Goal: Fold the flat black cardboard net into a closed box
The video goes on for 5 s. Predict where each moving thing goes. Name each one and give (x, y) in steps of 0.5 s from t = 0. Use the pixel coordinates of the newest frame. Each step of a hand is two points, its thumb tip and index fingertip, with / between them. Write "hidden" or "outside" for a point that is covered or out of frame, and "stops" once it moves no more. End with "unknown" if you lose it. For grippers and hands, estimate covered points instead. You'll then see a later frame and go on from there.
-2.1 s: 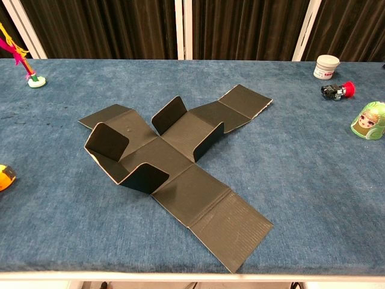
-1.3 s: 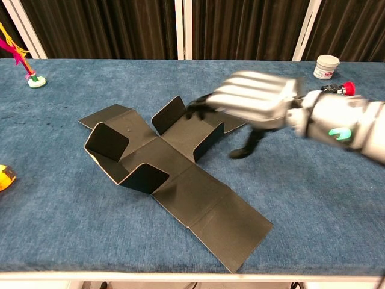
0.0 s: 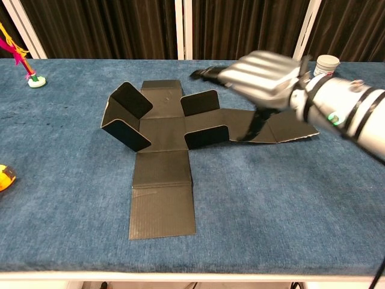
black cardboard box: (178, 144) (178, 144) (178, 144) (178, 144) (180, 144) (178, 145) (173, 148) (172, 149) (175, 146) (170, 138) (162, 137)
left robot hand: outside outside outside outside outside outside (59, 144)/(80, 71) (101, 144)/(119, 75) (125, 146)/(136, 84) (126, 152)/(140, 96) (130, 159)/(137, 110)
right robot hand: (239, 140)/(191, 76) (277, 142)/(256, 89) (248, 140)/(235, 98) (238, 148)/(224, 107) (238, 143)/(224, 103) (236, 139)/(219, 99) (229, 139)/(209, 97) (223, 133)/(193, 92) (215, 122)/(167, 85) (205, 115)/(143, 86) (195, 115)/(128, 89)

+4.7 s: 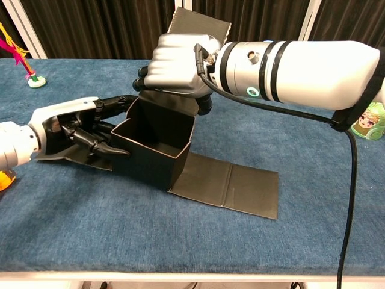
black cardboard box: (166, 136) (159, 137) (158, 141) (159, 144) (155, 136) (132, 105) (61, 36) (57, 28) (78, 43) (94, 66) (114, 88)
left robot hand: (129, 154)/(141, 100) (131, 163)/(134, 116) (131, 167)/(134, 122) (127, 168)/(133, 124) (119, 158)/(127, 118) (92, 117)/(96, 89) (22, 25)/(32, 19) (25, 13)/(35, 13) (47, 37)/(56, 33) (66, 70)/(72, 52) (91, 104)/(94, 72)
right robot hand: (201, 113)/(135, 87) (190, 116)/(123, 91) (187, 122)/(111, 85) (192, 121)/(125, 67) (194, 113)/(147, 42) (215, 79)/(194, 8) (316, 72)/(299, 6) (267, 74)/(246, 3) (196, 67)/(169, 0) (168, 79)/(132, 7) (165, 108)/(127, 49)

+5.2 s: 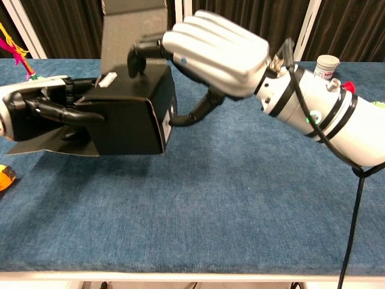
black cardboard box: (123, 96) (159, 123) (156, 126) (157, 130) (157, 132) (156, 133) (156, 134) (156, 134) (155, 136) (156, 132) (156, 132)
left robot hand: (103, 119)/(105, 81) (140, 158)/(140, 110) (140, 158)/(139, 113) (141, 162)/(140, 115) (142, 165)/(141, 115) (141, 167)/(140, 116) stops
right robot hand: (170, 122)/(132, 75) (196, 157)/(162, 126) (193, 163)/(160, 134) (193, 166)/(159, 136) (193, 166)/(159, 138) (192, 169)/(157, 141) (191, 173)/(155, 144) (186, 173)/(149, 145) (187, 169)/(152, 140) (194, 179)/(158, 151) (196, 175)/(161, 148)

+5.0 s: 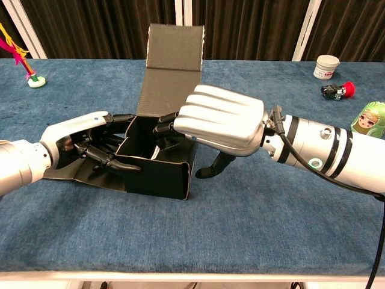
black cardboard box: (156, 132) (156, 126) (156, 126) (155, 125) (153, 123) (152, 121) (156, 126) (156, 125) (156, 125) (151, 107) (151, 86)
left robot hand: (141, 169)/(139, 118) (142, 169)/(138, 115) (141, 170)/(138, 116) (140, 170)/(135, 116) (136, 168)/(133, 113) (133, 170)/(132, 110) (129, 168)/(139, 106) (90, 135)/(96, 63) (82, 128)/(89, 54) (73, 123)/(80, 54) (57, 115)/(66, 58)
right robot hand: (196, 175)/(161, 148) (204, 166)/(172, 138) (206, 170)/(179, 148) (205, 174)/(176, 153) (209, 171)/(173, 145) (212, 159)/(159, 111) (231, 150)/(179, 74) (251, 178)/(244, 105) (174, 183)/(196, 119) (171, 151)/(190, 98) (165, 127)/(188, 85)

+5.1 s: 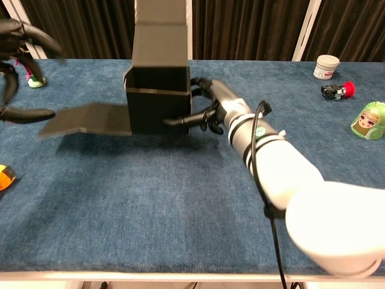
black cardboard box: (152, 81) (161, 45) (167, 65) (168, 86) (164, 102) (163, 114) (165, 123) (167, 127) (166, 127) (163, 127) (158, 126)
left robot hand: (54, 114)/(64, 59) (76, 181)/(90, 142) (74, 98)/(88, 61) (99, 101)/(119, 57) (114, 123)/(143, 73) (124, 142)/(154, 95) (132, 160)/(159, 121) (139, 166)/(162, 136) (139, 169)/(159, 143) (142, 175)/(161, 149) (141, 180)/(159, 154)
right robot hand: (164, 122)/(188, 82) (177, 74)/(211, 54) (190, 104)/(220, 72) (179, 126)/(208, 87) (174, 145)/(198, 98) (177, 159)/(196, 108) (183, 171)/(197, 117) (188, 177)/(197, 120) (188, 177)/(197, 120) (188, 179)/(195, 121) (188, 178)/(192, 121)

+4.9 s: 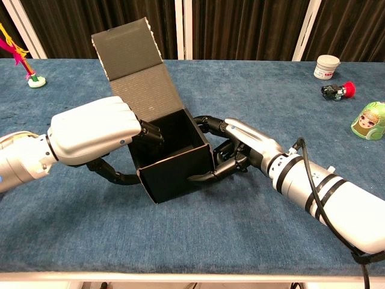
black cardboard box: (159, 126) (154, 125) (153, 119) (154, 115) (161, 111) (180, 115) (189, 117) (189, 117) (189, 117) (189, 117) (194, 119)
left robot hand: (141, 179)/(160, 154) (139, 182)/(157, 157) (135, 173)/(154, 144) (134, 165)/(154, 135) (132, 155)/(152, 125) (121, 145)/(145, 117) (106, 137)/(132, 83) (105, 151)/(122, 81) (144, 164)/(158, 106) (161, 161)/(165, 109) (173, 161)/(171, 116)
right robot hand: (188, 179)/(192, 121) (187, 176)/(188, 121) (185, 167)/(186, 113) (187, 163)/(188, 110) (192, 155)/(197, 102) (200, 162)/(211, 103) (248, 149)/(249, 82) (304, 48)/(290, 2) (307, 49)/(294, 5) (312, 59)/(300, 17) (317, 65)/(306, 24)

